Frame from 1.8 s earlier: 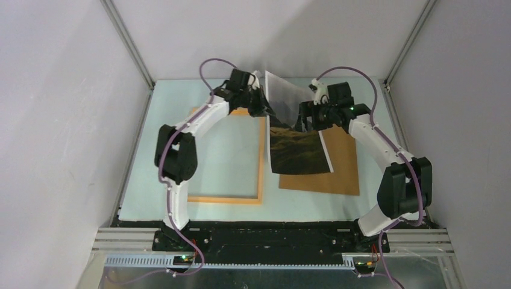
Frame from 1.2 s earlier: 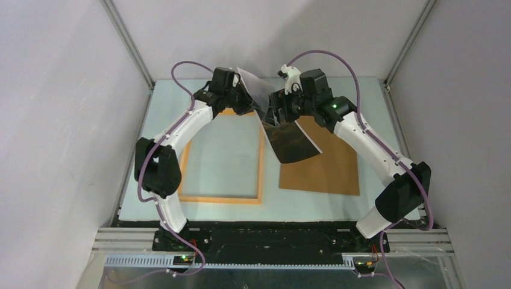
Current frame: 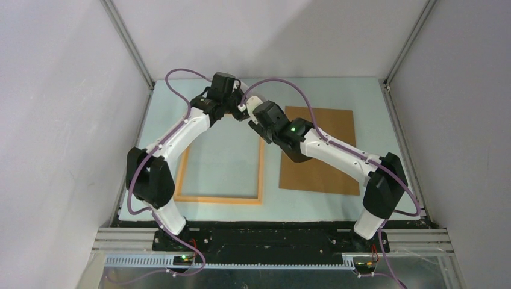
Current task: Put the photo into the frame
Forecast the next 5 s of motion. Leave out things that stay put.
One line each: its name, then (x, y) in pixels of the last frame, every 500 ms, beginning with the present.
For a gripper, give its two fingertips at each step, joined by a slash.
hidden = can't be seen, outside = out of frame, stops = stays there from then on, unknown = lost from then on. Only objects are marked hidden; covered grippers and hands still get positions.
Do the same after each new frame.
landscape photo with white back: (274, 122) (274, 121) (278, 112) (283, 103) (277, 109) (276, 117) (284, 131) (292, 140) (293, 141) stops
robot's left gripper: (260, 111)/(260, 111) (259, 112)/(260, 111) (248, 105)/(264, 93) (223, 97)/(238, 92) (233, 119)/(244, 116) (241, 121)/(247, 116) (239, 120)/(243, 112) (239, 131)/(245, 121) (246, 138)/(256, 129) (250, 136)/(261, 128) (255, 137)/(265, 132)
robot's right gripper: (267, 131)/(272, 126) (270, 128)/(270, 128) (277, 121)/(277, 121) (286, 97)/(286, 97) (276, 88)/(276, 88) (275, 94)/(275, 94) (298, 119)/(298, 119) (314, 132)/(314, 132) (319, 138)/(319, 138) (315, 139)/(315, 139) (312, 140)/(312, 140)

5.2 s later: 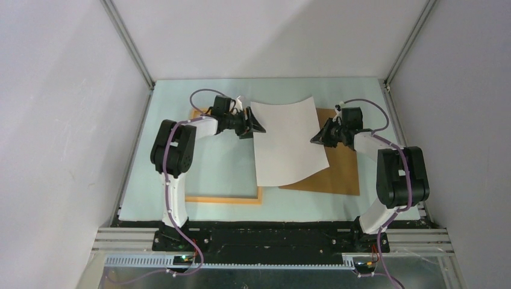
landscape photo with white back: (289, 144) (287, 147) (285, 146) (285, 145) (284, 146) (268, 147) (250, 148) (228, 153) (224, 152) stops
robot's left gripper: (258, 136)/(265, 131) (261, 140)/(265, 136) (261, 138)/(263, 135) (261, 135)/(263, 133) (260, 137)/(261, 136) (251, 137)/(251, 137) (224, 139)/(224, 139) (203, 144)/(203, 144) (199, 141)/(199, 141) stops
robot's right gripper: (312, 140)/(312, 140) (311, 145)/(311, 145) (309, 147)/(309, 147) (308, 146)/(308, 146) (307, 147)/(307, 147) (305, 145)/(310, 148) (296, 145)/(306, 149) stops

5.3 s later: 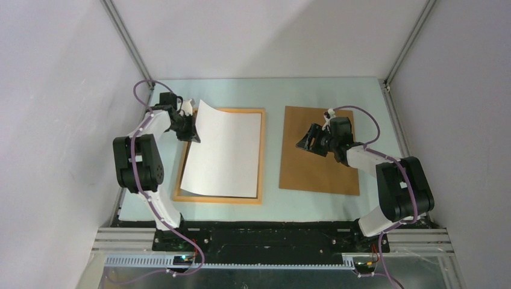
robot's left gripper: (199, 141)/(199, 141) (200, 141)/(200, 141) (199, 142)/(199, 142) (192, 144)/(201, 143) (188, 144)/(202, 142) (188, 144)/(203, 142) (189, 142)/(205, 140) (214, 134)/(232, 137) (261, 118)/(278, 126) (279, 127)/(296, 131) (278, 135)/(296, 136)
robot's right gripper: (297, 145)/(307, 148) (297, 145)/(307, 148) (297, 145)/(307, 148) (297, 145)/(307, 148) (297, 145)/(307, 148) (297, 145)/(307, 148) (299, 141)/(312, 144) (323, 134)/(341, 138) (350, 144)/(369, 149) (352, 149)/(370, 154) (346, 144)/(362, 150)

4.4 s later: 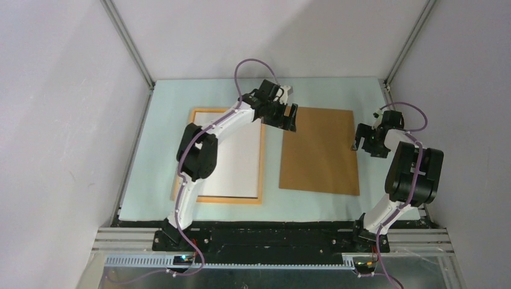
brown backing board: (319, 150) (319, 150) (319, 150) (317, 149) (312, 144) (306, 137) (299, 133) (293, 128) (287, 124) stops
robot's left gripper: (278, 126)/(295, 130) (278, 134)/(296, 136) (282, 138)/(299, 139) (282, 139)/(300, 138) (279, 138)/(296, 137) (281, 137)/(298, 136) (277, 135)/(292, 133) (271, 129)/(285, 125) (264, 108)/(278, 102) (267, 94)/(279, 89) (274, 85)/(286, 80)
robot's right gripper: (352, 149)/(371, 154) (347, 145)/(363, 151) (340, 143)/(355, 149) (340, 143)/(353, 149) (338, 130)/(350, 135) (327, 121)/(336, 121) (311, 112)/(317, 110) (292, 109)/(297, 109) (288, 107)/(294, 106) (287, 103)/(292, 103) (284, 103)/(290, 103)

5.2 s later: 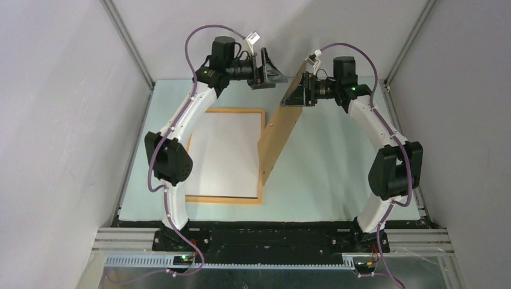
brown backing board: (282, 123) (273, 123) (268, 127) (267, 143) (265, 148) (264, 149) (262, 149) (261, 149) (261, 149) (251, 148) (241, 138)
robot's left gripper: (276, 85)/(287, 80) (275, 92)/(286, 86) (266, 102)/(276, 100) (263, 119)/(269, 118) (257, 125)/(263, 124) (254, 124)/(260, 122) (252, 125)/(262, 123) (253, 126)/(258, 125) (257, 125)/(257, 125) (243, 125)/(243, 125) (231, 118)/(231, 118)
robot's right gripper: (281, 104)/(287, 104) (288, 108)/(294, 108) (303, 124)/(313, 129) (305, 133)/(316, 138) (312, 134)/(322, 140) (312, 134)/(322, 140) (312, 134)/(322, 140) (312, 136)/(321, 141) (312, 136)/(321, 142) (311, 136)/(320, 141) (308, 135)/(317, 139)

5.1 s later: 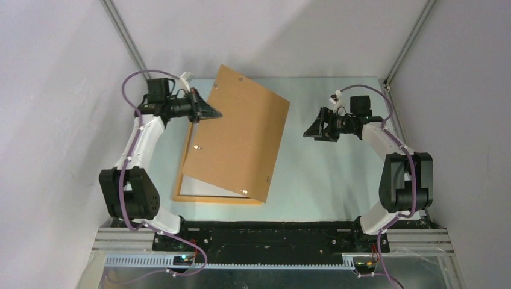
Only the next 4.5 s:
landscape photo with white back: (221, 154) (221, 154) (221, 154) (221, 154) (221, 154) (221, 154) (224, 154) (244, 155) (265, 153) (272, 152)
light wooden picture frame: (221, 156) (221, 156) (221, 156) (221, 156) (221, 156) (221, 156) (224, 156) (244, 156) (265, 154) (272, 153)
brown backing board: (238, 135) (215, 129) (207, 130) (206, 131) (207, 133) (207, 133) (207, 134) (209, 136) (226, 132) (245, 126)
robot's left gripper: (221, 115)/(221, 115) (185, 113)/(185, 113) (182, 115)/(182, 115) (182, 118)/(182, 118) (182, 119)/(182, 119) (183, 120)/(183, 120) (183, 120)/(183, 120) (184, 122)/(184, 122) (209, 122)/(209, 122) (224, 108)/(224, 108)
robot's right gripper: (304, 135)/(314, 138) (277, 132)/(289, 131) (257, 142)/(269, 139) (258, 144)/(270, 141) (258, 144)/(269, 142) (258, 144)/(266, 143) (261, 142)/(265, 142) (278, 140)/(281, 140) (304, 139)/(307, 139) (311, 140)/(316, 141)

